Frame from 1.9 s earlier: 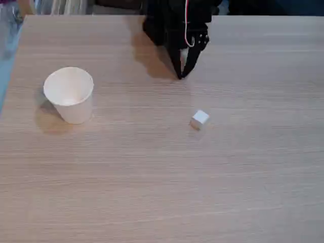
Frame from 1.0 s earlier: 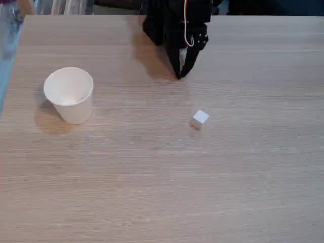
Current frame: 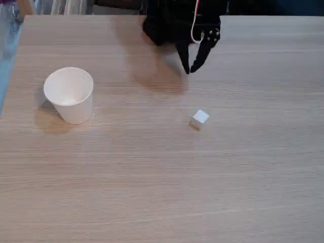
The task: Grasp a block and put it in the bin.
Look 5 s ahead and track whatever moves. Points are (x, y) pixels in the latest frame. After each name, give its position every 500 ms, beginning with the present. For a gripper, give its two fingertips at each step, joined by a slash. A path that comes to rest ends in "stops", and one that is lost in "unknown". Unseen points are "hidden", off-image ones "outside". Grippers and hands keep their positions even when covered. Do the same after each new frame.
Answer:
gripper: (190, 74)/(190, 74) (193, 81)/(208, 86) (198, 86)/(220, 95) (195, 89)/(220, 98) (186, 95)/(211, 103) (185, 103)/(209, 111) (191, 109)/(216, 118) (195, 112)/(219, 120) (195, 112)/(219, 121) (195, 114)/(220, 123) (192, 118)/(214, 127)

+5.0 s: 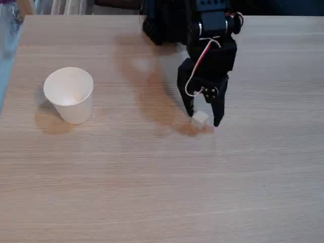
small white block: (200, 119) (197, 118) (194, 117) (181, 110) (150, 93) (117, 78) (92, 73) (75, 70) (63, 67) (73, 93) (68, 102)
gripper: (192, 118)/(214, 127) (190, 118)/(206, 126) (190, 119)/(198, 122) (180, 113)/(189, 116) (143, 94)/(152, 97) (112, 78)/(121, 82) (86, 74)/(94, 79) (69, 70)/(76, 76) (61, 67)/(68, 73) (61, 67)/(73, 79) (73, 72)/(83, 80)

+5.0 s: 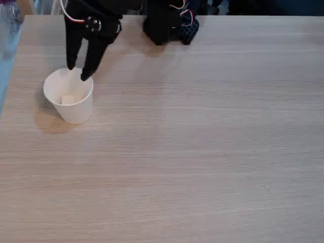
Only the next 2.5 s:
gripper: (73, 72)/(83, 80) (148, 72)/(148, 72) (182, 66)/(182, 66) (184, 74)/(184, 74) (184, 77)/(184, 77) (182, 78)/(182, 78)

